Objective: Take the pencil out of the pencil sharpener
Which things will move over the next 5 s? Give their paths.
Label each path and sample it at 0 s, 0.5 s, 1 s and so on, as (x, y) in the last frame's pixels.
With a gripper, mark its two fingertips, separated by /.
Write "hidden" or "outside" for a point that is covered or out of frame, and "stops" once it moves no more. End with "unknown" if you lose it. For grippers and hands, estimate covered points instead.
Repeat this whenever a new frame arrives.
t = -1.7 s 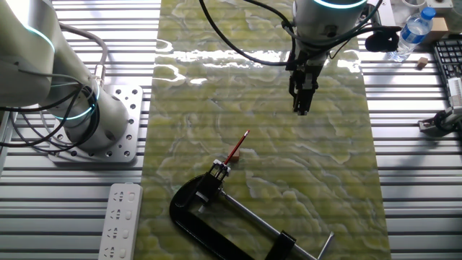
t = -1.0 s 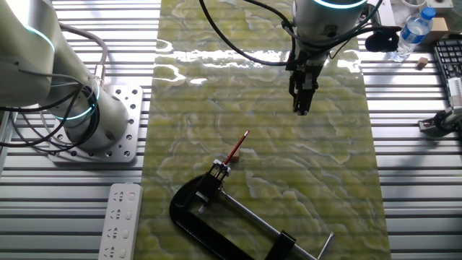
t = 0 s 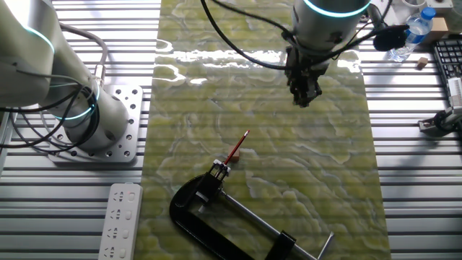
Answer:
gripper: (290, 85)/(297, 103) (290, 106)/(291, 107) (270, 133)/(270, 133) (260, 138)/(260, 138) (264, 139)/(264, 139) (263, 139)/(263, 139) (263, 140)/(263, 140) (259, 141)/(260, 142) (241, 141)/(248, 145) (238, 142)/(244, 147) (234, 143)/(241, 148)

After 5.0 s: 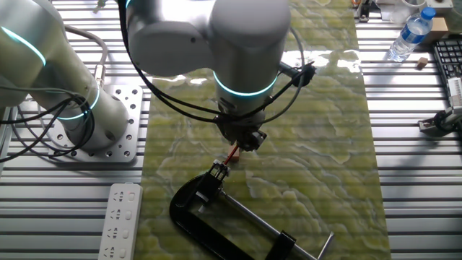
red pencil: (232, 155) (231, 155) (231, 156) (233, 154) (238, 145) (243, 140) (248, 142) (252, 148) stops
gripper: (234, 143)/(241, 148) (234, 145)/(240, 150) (235, 144)/(242, 149) (243, 141)/(245, 142) (252, 127)/(253, 128) (256, 123)/(258, 124) (255, 120)/(262, 126) (252, 118)/(259, 125) (239, 113)/(239, 113) (231, 102)/(231, 102) (258, 96)/(258, 96)

